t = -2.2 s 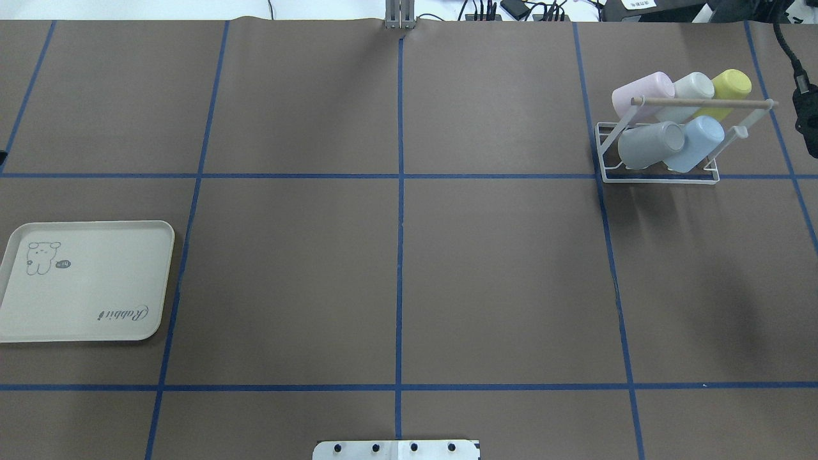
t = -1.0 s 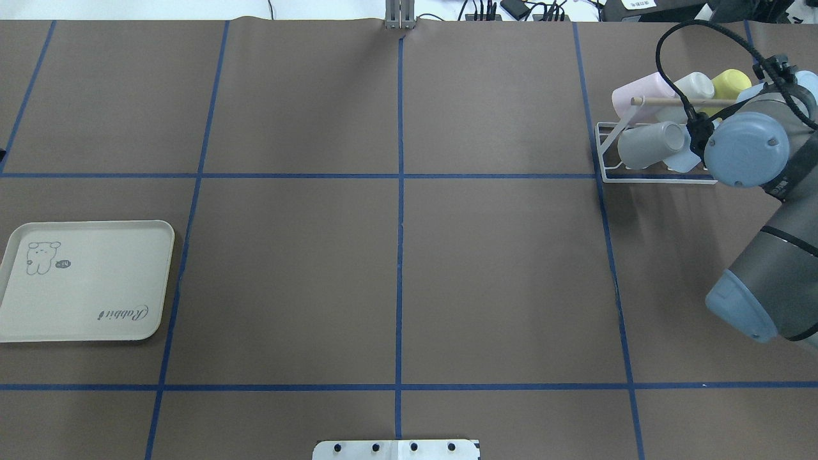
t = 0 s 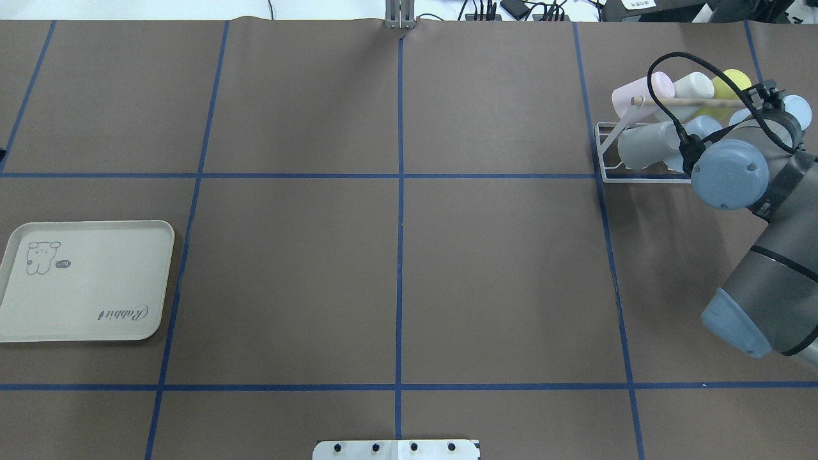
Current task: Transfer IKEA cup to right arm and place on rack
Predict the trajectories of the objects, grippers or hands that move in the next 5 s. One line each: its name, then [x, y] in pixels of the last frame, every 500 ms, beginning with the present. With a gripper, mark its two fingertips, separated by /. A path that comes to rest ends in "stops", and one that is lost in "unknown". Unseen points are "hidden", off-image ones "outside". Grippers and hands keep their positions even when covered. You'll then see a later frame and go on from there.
light blue cup: [772, 120] [769, 125] [765, 131] [760, 135] hidden hidden [727, 151] stops
robot's left gripper: outside/[0, 156] outside/[3, 156] outside/[3, 155] outside/[4, 155] outside/[5, 154] outside/[4, 154] outside/[6, 157] outside/[9, 161] outside/[9, 161] outside outside
robot's right gripper: [795, 131]/[778, 97] [794, 135]/[777, 102] [786, 138]/[768, 105] [782, 142]/[763, 110] [782, 140]/[762, 109] [777, 150]/[749, 108] [778, 128]/[754, 82] outside outside outside outside

